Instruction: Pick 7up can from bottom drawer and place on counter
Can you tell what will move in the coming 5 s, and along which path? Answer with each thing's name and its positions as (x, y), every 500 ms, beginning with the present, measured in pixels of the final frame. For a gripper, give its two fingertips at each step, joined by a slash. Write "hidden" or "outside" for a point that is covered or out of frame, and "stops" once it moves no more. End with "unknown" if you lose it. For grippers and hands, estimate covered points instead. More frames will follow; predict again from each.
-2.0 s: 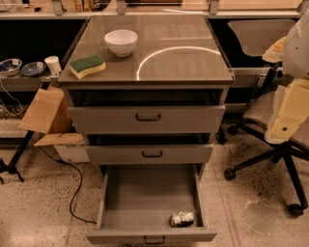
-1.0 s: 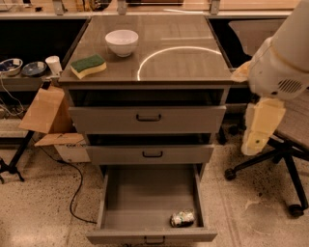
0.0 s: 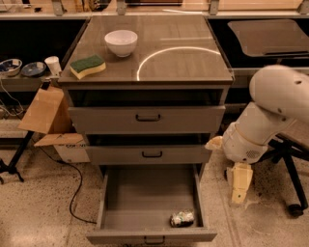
robot gripper: (236, 205)/(206, 147) (227, 221)/(206, 162) (213, 225)/(199, 167) (201, 222)/(190, 168) (190, 223)/(182, 174) (179, 227)/(174, 184) (175, 228)/(171, 186) (183, 231)/(180, 189) (188, 231)/(187, 190) (186, 224)/(184, 190) (181, 217)/(180, 196)

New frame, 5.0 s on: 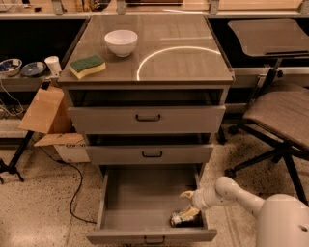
silver and green 7up can: (182, 219) (182, 219) (182, 219) (182, 218) (181, 215) (181, 212) (181, 210) (185, 207) (189, 204) (194, 196) (200, 189)
robot gripper: (181, 217)/(180, 196) (180, 216)/(179, 196) (182, 219)/(181, 195) (181, 222)/(181, 199) (178, 221)/(179, 199) (177, 219)/(177, 201) (177, 216)/(178, 201) (182, 213)/(183, 198) (187, 209)/(189, 194) (193, 202)/(195, 187) (199, 195)/(202, 180)

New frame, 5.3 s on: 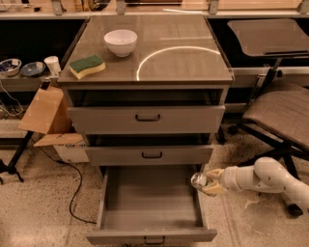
silver and green 7up can: (204, 184) (210, 179) (216, 174) (216, 163) (216, 152) (204, 123) (199, 113) (202, 100) (208, 79) (211, 55) (209, 44)
robot gripper: (203, 190)/(206, 175) (209, 184)/(212, 169) (215, 179)/(218, 164) (216, 171)/(219, 153) (217, 164)/(221, 143) (204, 138)/(209, 113) (199, 129)/(206, 102) (200, 115)/(209, 89) (204, 92)/(215, 69) (207, 67)/(219, 46) (205, 55)/(217, 35)

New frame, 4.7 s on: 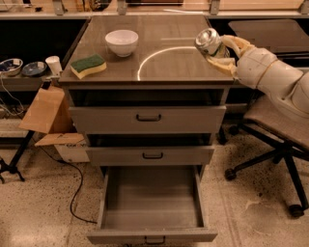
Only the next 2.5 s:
silver and green 7up can: (212, 47) (208, 42) (204, 37) (200, 34) (199, 36) (197, 37)
robot gripper: (208, 59)/(221, 39) (203, 53)/(216, 33) (199, 47)/(211, 28) (196, 43)/(207, 25) (194, 44)/(206, 27) (193, 45)/(205, 28)

